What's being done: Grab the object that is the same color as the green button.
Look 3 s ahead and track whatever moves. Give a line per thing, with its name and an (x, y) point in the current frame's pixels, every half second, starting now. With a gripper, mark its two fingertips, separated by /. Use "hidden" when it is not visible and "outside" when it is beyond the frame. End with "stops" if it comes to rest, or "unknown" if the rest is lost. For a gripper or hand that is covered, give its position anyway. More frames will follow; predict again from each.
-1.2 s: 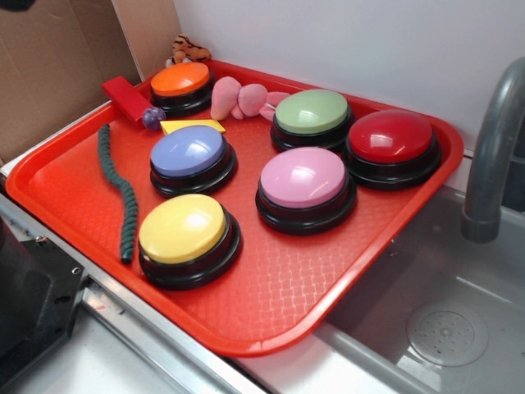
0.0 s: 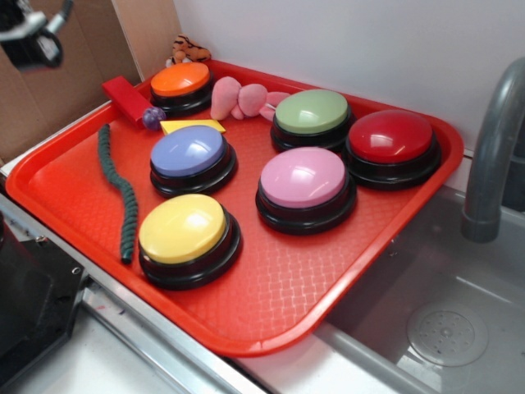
dark green rope: (122, 190) (122, 190) (122, 190) (121, 186) (120, 179) (118, 172) (117, 167)
robot's right gripper: outside/(47, 67) (16, 117)/(77, 101) (68, 161)/(121, 143) (90, 168)/(130, 153) (94, 165)/(119, 158) (88, 146)/(105, 144) (106, 58)/(119, 60)

